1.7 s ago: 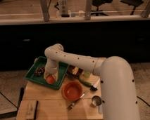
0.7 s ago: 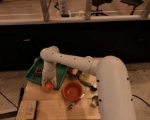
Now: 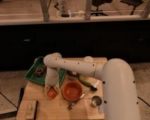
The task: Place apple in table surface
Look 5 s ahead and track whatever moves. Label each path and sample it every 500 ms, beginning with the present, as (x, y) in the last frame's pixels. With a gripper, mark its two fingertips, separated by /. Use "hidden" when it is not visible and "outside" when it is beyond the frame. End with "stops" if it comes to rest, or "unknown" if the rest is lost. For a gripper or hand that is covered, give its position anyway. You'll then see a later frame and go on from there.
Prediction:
red apple: (52, 94) (52, 96) (52, 97) (51, 99) (51, 99) (50, 99) (51, 101) (50, 102) stops
robot's right gripper: (52, 96)/(51, 96) (51, 99)/(50, 99) (51, 100)/(50, 100) (52, 102)/(48, 102) (57, 102)/(42, 102) (58, 101)/(41, 101) (58, 101)/(41, 101) (59, 100)/(42, 100) (59, 98)/(43, 99) (60, 97)/(43, 97) (60, 97)/(43, 98)

